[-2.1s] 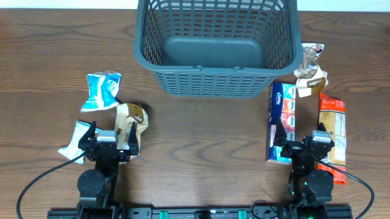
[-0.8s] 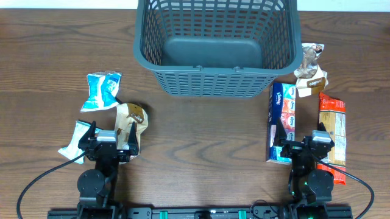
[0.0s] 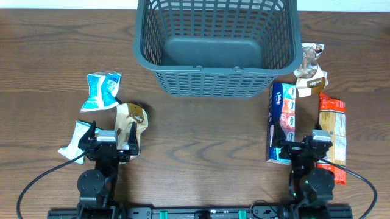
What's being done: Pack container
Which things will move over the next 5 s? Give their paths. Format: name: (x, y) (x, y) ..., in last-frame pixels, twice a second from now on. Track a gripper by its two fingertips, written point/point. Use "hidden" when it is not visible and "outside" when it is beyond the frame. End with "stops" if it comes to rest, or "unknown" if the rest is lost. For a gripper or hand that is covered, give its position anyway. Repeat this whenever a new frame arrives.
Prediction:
robot's right gripper: (281, 122)/(313, 125) (292, 127)/(330, 131) (288, 130)/(325, 135) (288, 113)/(321, 121) (288, 101)/(320, 108) (285, 98)/(317, 105) (277, 113)/(307, 119) (270, 124)/(298, 130) (272, 124)/(299, 131) (278, 127)/(292, 131) (279, 128)/(292, 132)

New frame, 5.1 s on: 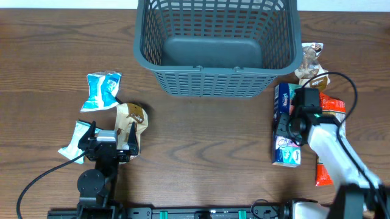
Kleenex tissue multipack: (288, 125) (313, 95) (331, 61) (312, 34) (257, 20) (234, 20) (223, 36) (216, 52) (211, 65) stops
robot's right gripper: (281, 128)/(294, 131) (310, 109)/(324, 114) (324, 78)/(343, 82) (302, 22)/(321, 15) (245, 22)/(257, 8) (232, 22)/(241, 8) (222, 50)/(229, 40) (216, 49)/(228, 32) outside (370, 25)/outside (345, 38)/(380, 37)

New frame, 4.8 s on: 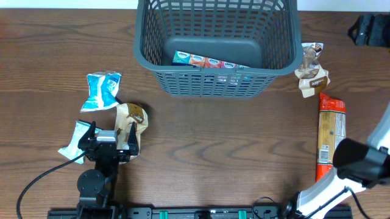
beige and brown snack pouch: (313, 69) (313, 69) (313, 69) (312, 70) (310, 71) (318, 68) (319, 66) (325, 54) (346, 32) (361, 2) (245, 6)
robot's right gripper: (355, 32)/outside (327, 49)/(357, 46) (305, 61)/(330, 57) (301, 66)/(325, 62) (300, 65)/(320, 63) (307, 59)/(308, 59) (307, 59)/(308, 59) (320, 43)/(321, 43) (346, 16)/(347, 16) outside (242, 6)/(243, 5)

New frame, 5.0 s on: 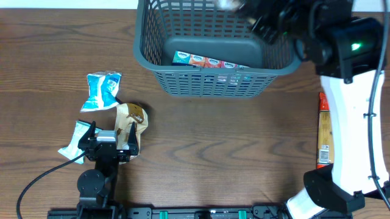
beige and brown snack pouch: (245, 6) (224, 19) (222, 35) (213, 48) stops
robot's right gripper: (242, 6)/(243, 5) (225, 23)/(225, 22) (217, 36)/(219, 31) (215, 39)/(221, 22) outside (381, 50)/outside (359, 93)/(389, 104) (326, 136)/(353, 144) (324, 127)/(352, 132) (321, 127)/(352, 131) (329, 128)/(360, 134)

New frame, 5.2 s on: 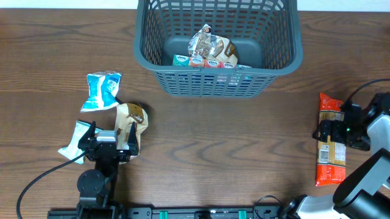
spaghetti pack with red ends: (331, 139) (331, 139) (331, 138) (332, 128) (345, 92) (349, 34) (299, 3) (208, 21) (209, 36) (210, 51) (211, 57)
robot's right gripper: (320, 136)/(349, 142) (317, 136)/(345, 141) (325, 136)/(336, 138) (330, 129)/(330, 129) (354, 88)/(354, 88) (360, 12)/(360, 12) outside (205, 19)/(205, 19) (216, 39)/(216, 39) (213, 49)/(220, 35) (205, 31)/(226, 2)

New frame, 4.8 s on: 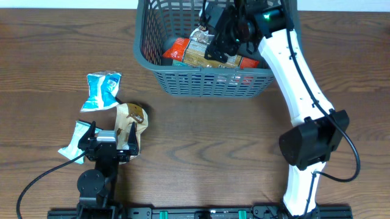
robot's left gripper: (96, 123)/(130, 124) (96, 123)/(130, 124) (95, 128)/(129, 127) (81, 115)/(119, 113) (83, 129)/(121, 128) (86, 126)/(123, 126) (92, 122)/(128, 123) (105, 121)/(137, 122) (105, 139)/(135, 137) (108, 138)/(137, 136) (115, 137)/(136, 136)
robot's right gripper: (208, 51)/(222, 24) outside (375, 25)/outside (342, 63)/(373, 76) (314, 96)/(340, 109) (313, 98)/(339, 110) stops

